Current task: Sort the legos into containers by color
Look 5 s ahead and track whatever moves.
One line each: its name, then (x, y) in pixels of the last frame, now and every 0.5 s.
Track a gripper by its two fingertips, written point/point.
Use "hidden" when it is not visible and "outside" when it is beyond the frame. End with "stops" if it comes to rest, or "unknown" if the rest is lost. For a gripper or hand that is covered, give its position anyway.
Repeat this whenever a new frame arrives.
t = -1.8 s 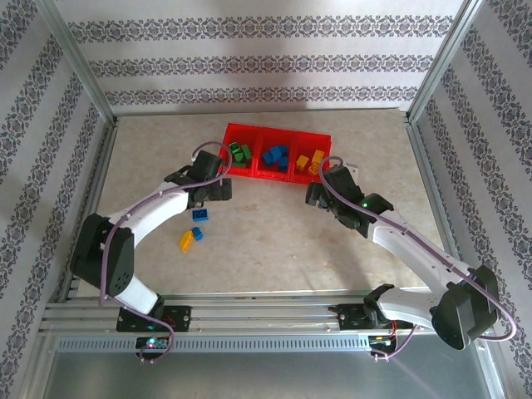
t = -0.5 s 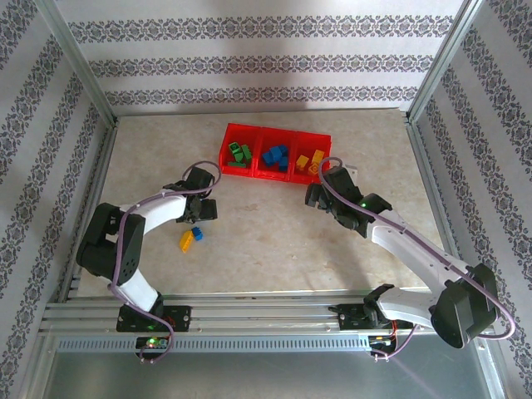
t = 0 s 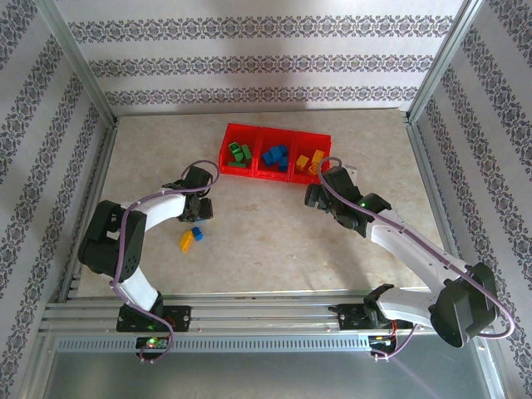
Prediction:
large blue lego brick: (199, 215) (199, 215) hidden hidden hidden hidden hidden hidden (267, 148) stops
robot's left gripper: (191, 214)/(206, 213) (193, 214)/(206, 212) (214, 187)/(228, 186) (252, 153)/(264, 155) (268, 132)/(280, 135) (270, 135)/(282, 138) (269, 135)/(284, 139) (265, 135)/(282, 139) (234, 159)/(256, 162) (201, 203)/(223, 204) (177, 237)/(197, 236)

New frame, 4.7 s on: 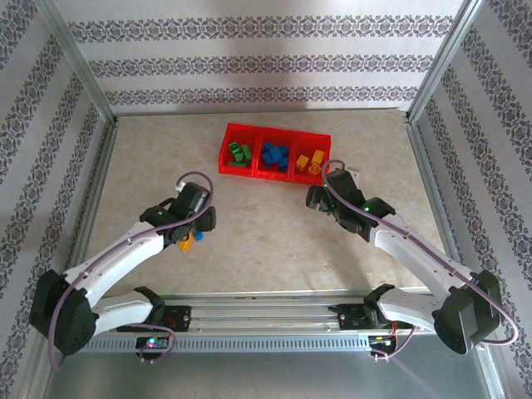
yellow lego brick: (186, 241) (186, 241) (186, 242) (186, 242) hidden hidden hidden hidden hidden hidden (308, 168)
robot's left gripper: (187, 216)/(209, 216) (174, 245)/(194, 243) (170, 246)/(189, 241) (176, 243)/(190, 240) (179, 242)/(186, 240) (180, 227)/(186, 226) (204, 212)/(210, 211) (263, 168)/(269, 169) (298, 142)/(304, 144) (305, 151)/(312, 154) (304, 151)/(313, 155)
robot's right gripper: (315, 194)/(345, 202) (315, 195)/(345, 203) (315, 195)/(345, 203) (315, 195)/(345, 203) (314, 196)/(344, 204) (315, 196)/(344, 204) (315, 196)/(345, 203) (324, 199)/(354, 208) (344, 202)/(373, 214) stops

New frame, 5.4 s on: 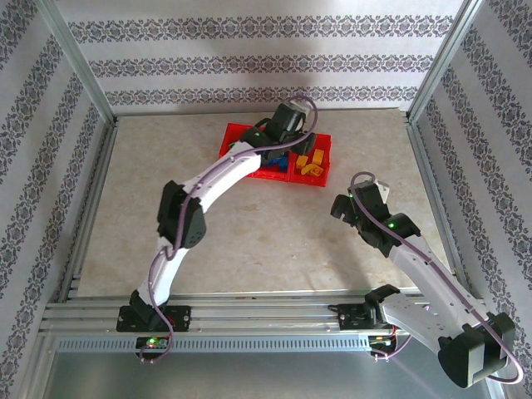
robot's left gripper: (294, 134)/(309, 139) (233, 147)/(263, 149) (165, 182)/(194, 172) (139, 207)/(164, 191) (136, 217)/(159, 198) (135, 218)/(159, 199) (135, 218)/(159, 199) (136, 217)/(160, 198) (140, 215)/(164, 197) stops
robot's right gripper: (342, 204)/(371, 216) (320, 204)/(351, 211) (276, 202)/(306, 201) (224, 223)/(251, 214) (201, 231)/(219, 222) (193, 233)/(206, 226) (197, 235)/(203, 231) (221, 205)/(228, 203) (260, 172)/(266, 171) (268, 167)/(275, 166) (270, 167)/(277, 166)

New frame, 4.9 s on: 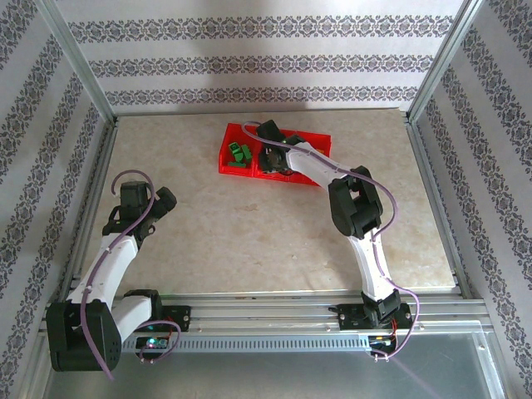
robot's left gripper: (143, 215)/(167, 197) (143, 214)/(167, 197) (143, 213)/(167, 195) (143, 213)/(167, 195) (138, 209)/(163, 192) (130, 209)/(157, 194) (132, 209)/(161, 200) (144, 197)/(173, 193) (161, 182)/(188, 184) stops
robot's right gripper: (269, 166)/(276, 165) (270, 169)/(277, 168) (269, 173)/(281, 172) (266, 167)/(284, 164) (283, 159)/(311, 156) (340, 182)/(374, 188) (368, 193)/(401, 203) (368, 193)/(398, 201) (362, 186)/(393, 192) (353, 186)/(382, 190) (346, 181)/(375, 183)

